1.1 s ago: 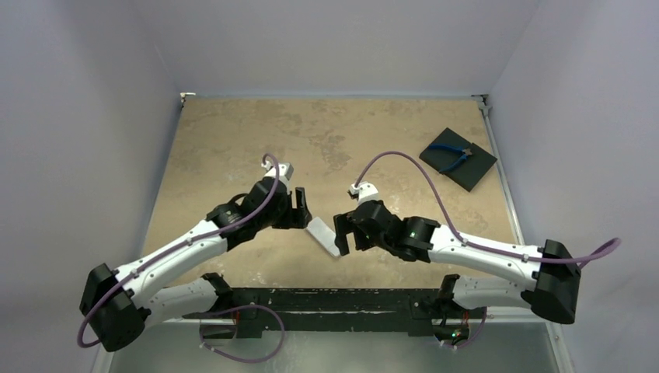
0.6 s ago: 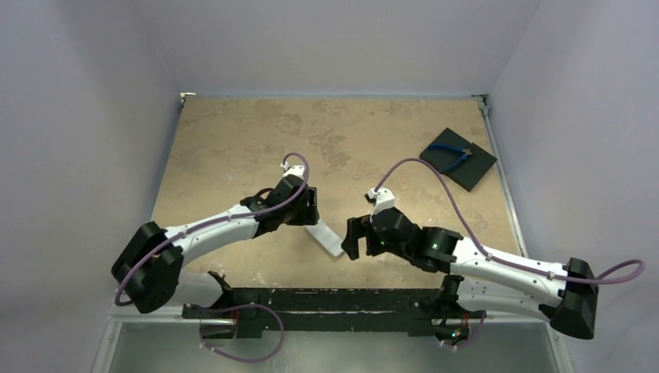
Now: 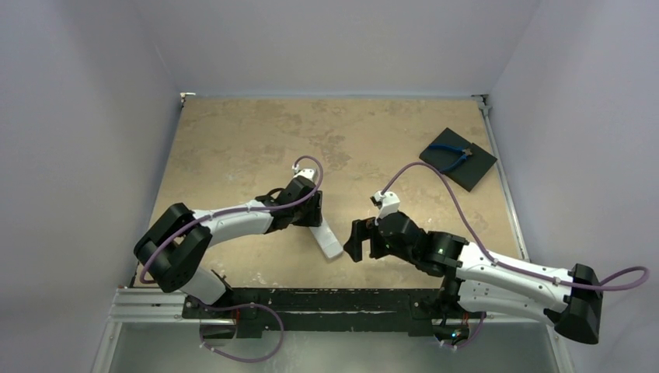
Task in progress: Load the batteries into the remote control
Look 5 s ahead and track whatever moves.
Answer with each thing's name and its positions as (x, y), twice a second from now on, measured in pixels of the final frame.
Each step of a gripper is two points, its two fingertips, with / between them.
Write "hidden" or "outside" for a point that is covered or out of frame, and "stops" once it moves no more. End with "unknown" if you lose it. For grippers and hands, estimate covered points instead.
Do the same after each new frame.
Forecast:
robot's left gripper: (307, 217)/(321, 219) (310, 221)/(323, 223) (307, 233)/(320, 234) (305, 240)/(317, 241) (299, 233)/(316, 235) (302, 234)/(317, 236) (306, 235)/(319, 237) stops
robot's right gripper: (345, 246)/(371, 237) (342, 248)/(368, 239) (341, 249)/(367, 243) (345, 244)/(368, 240) (344, 234)/(362, 232) (347, 234)/(361, 233) (348, 232)/(359, 232) (347, 233)/(356, 233) (347, 236)/(353, 236) stops

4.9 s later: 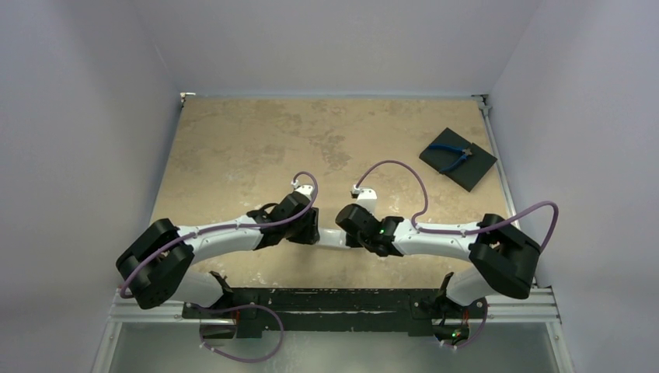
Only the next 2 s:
robot's left gripper: (309, 236)/(319, 238) (309, 236)/(319, 238) (303, 232)/(318, 234) (294, 208)/(315, 210) (270, 194)/(304, 197)
robot's right gripper: (346, 237)/(351, 237) (344, 237)/(350, 237) (344, 236)/(357, 234) (352, 216)/(383, 212) (381, 199)/(413, 198)

